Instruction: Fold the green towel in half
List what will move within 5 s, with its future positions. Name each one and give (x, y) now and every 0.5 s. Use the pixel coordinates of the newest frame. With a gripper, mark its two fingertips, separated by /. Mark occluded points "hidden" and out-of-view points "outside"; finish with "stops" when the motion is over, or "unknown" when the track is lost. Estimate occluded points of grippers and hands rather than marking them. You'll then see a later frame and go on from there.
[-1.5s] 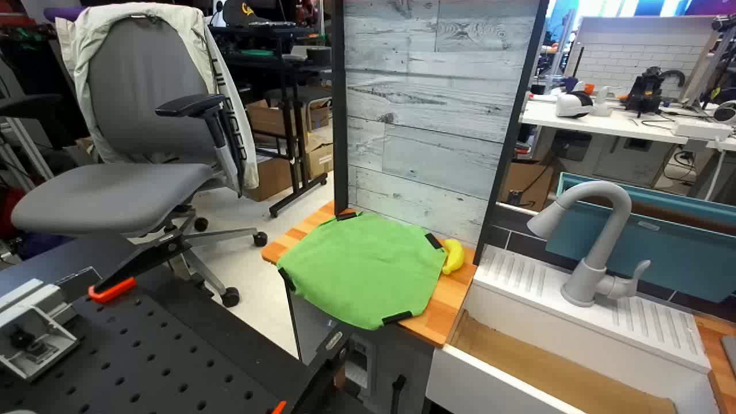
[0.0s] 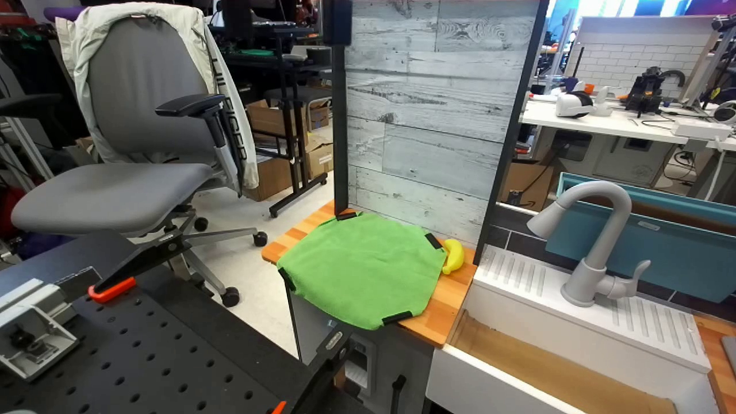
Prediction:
green towel: (363, 269) (363, 269) (363, 269) (363, 269) (365, 271) (374, 281) (378, 286) (375, 280) (365, 269) (362, 256) (357, 250)
gripper: (340, 43)/(251, 38) (416, 150)/(352, 128) (452, 242)/(399, 212) (450, 300)/(406, 266) (444, 336)/(407, 303) (446, 338)/(429, 324) (439, 327)/(435, 324) (416, 289)/(412, 287) (395, 246)/(392, 244) (368, 222)/(365, 220) (347, 209)/(344, 207)

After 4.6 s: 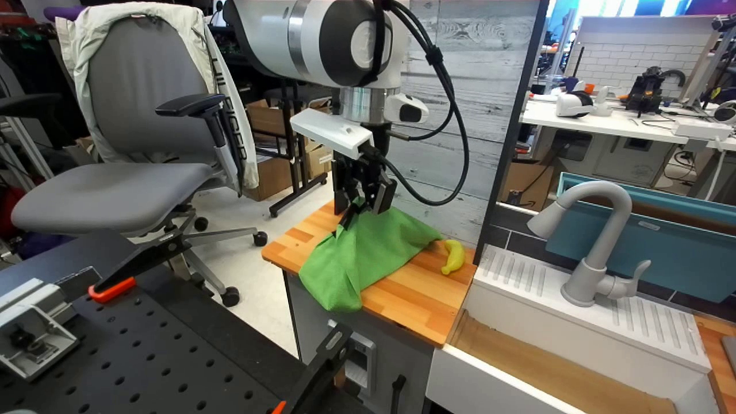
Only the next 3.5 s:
gripper: (362, 218)/(359, 216) (346, 209)/(344, 208) (354, 226)/(351, 224) (357, 237)/(355, 236) (363, 240)/(350, 232) (373, 239)/(348, 222) (384, 229)/(356, 212) unknown

